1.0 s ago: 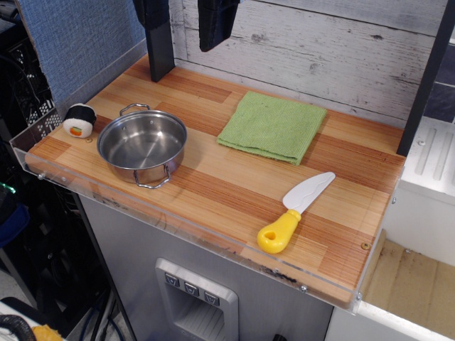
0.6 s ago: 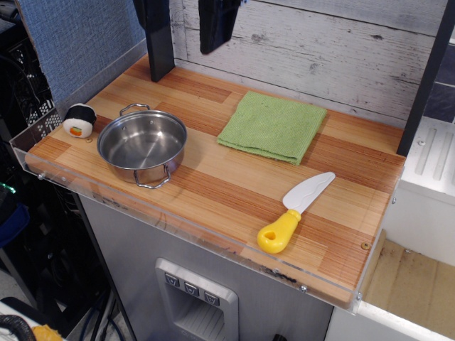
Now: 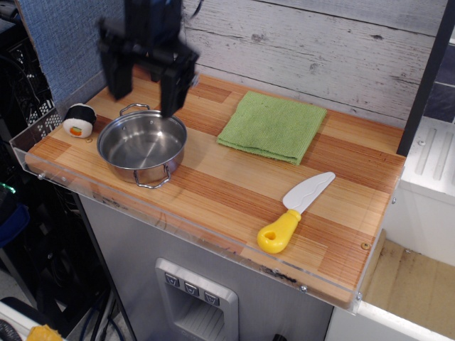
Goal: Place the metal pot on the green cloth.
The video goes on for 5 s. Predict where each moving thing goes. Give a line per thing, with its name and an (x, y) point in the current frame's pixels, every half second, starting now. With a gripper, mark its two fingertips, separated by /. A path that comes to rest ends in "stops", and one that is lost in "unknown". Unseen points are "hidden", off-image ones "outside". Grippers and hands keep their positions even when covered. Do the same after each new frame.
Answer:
metal pot: (142, 146) (142, 146) (142, 146) (129, 147) (117, 149) (111, 123) (191, 81) (223, 99) (256, 117) (265, 121) (267, 121)
black robot gripper: (120, 97)/(168, 116) (122, 135)/(168, 151) (134, 156)/(178, 168) (140, 155)/(167, 163) (145, 155)/(156, 158) (143, 131)/(154, 135) (223, 90)/(233, 95) (253, 108)/(263, 113) (284, 126)/(293, 131) (285, 134)/(304, 143) (251, 76)/(303, 94)

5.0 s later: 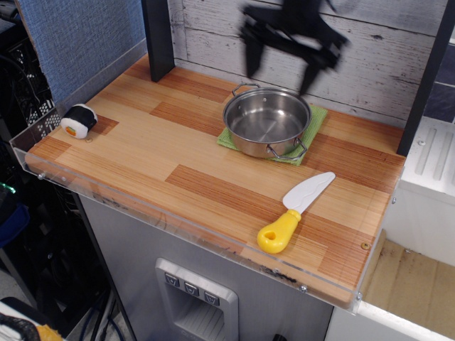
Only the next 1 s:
black robot gripper: (251, 76)/(303, 94) (190, 64)/(244, 79) (153, 57)/(209, 70)

